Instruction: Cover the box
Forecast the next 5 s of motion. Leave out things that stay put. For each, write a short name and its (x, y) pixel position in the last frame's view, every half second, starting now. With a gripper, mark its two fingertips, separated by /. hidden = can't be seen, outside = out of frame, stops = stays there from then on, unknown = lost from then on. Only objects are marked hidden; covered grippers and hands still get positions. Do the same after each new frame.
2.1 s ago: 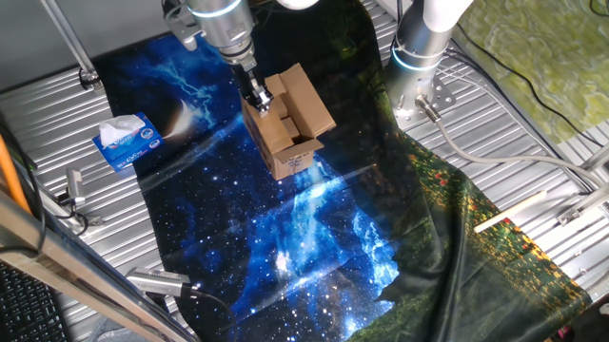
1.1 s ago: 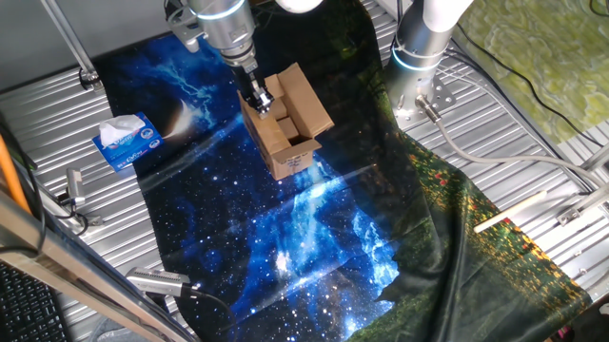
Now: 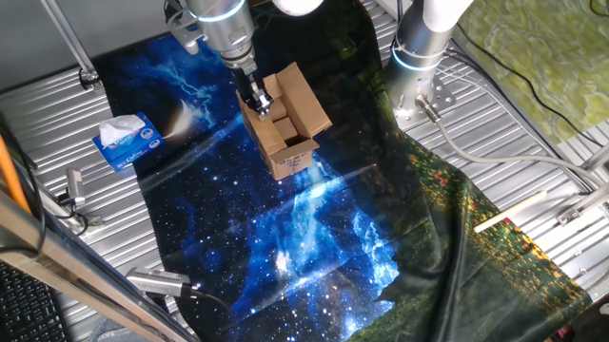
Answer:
gripper: (262, 118)/(262, 118) (263, 116)/(263, 116) (266, 111)/(266, 111) (262, 114)/(262, 114) (266, 132)/(266, 132) (275, 154)/(275, 154) (287, 163)/(287, 163) (296, 163)/(296, 163) (300, 161)/(300, 161) (297, 148)/(297, 148) (294, 144)/(294, 144)

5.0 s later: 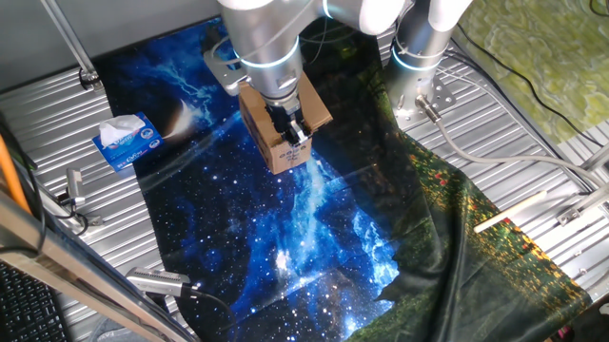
gripper: (294, 145)/(294, 145) (291, 136)/(291, 136) (287, 130)/(287, 130) (283, 130)/(283, 130) (281, 131)/(281, 131) stops

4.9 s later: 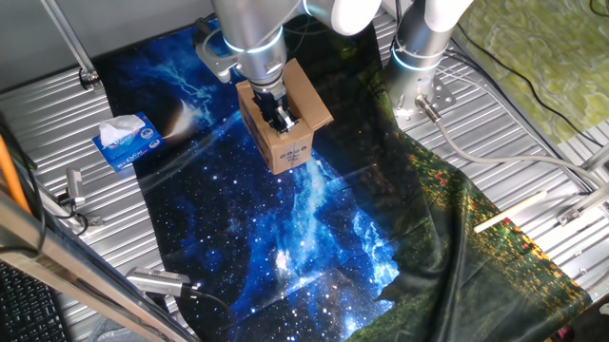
gripper: (281, 134)/(281, 134) (281, 134)/(281, 134) (283, 129)/(283, 129) (283, 128)/(283, 128) (288, 133)/(288, 133) (290, 133)/(290, 133) (290, 134)/(290, 134) (290, 134)/(290, 134) (290, 130)/(290, 130) stops

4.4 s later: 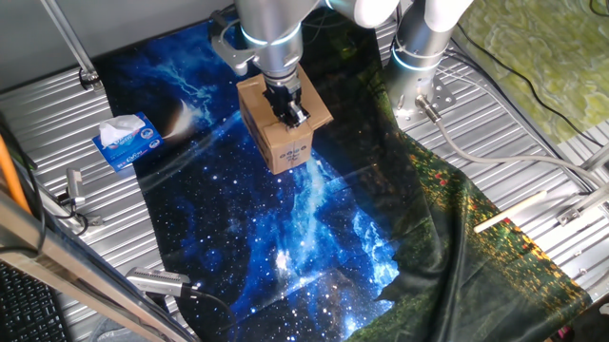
gripper: (290, 130)/(290, 130) (292, 126)/(292, 126) (293, 121)/(293, 121) (294, 115)/(294, 115) (299, 106)/(299, 106) stops

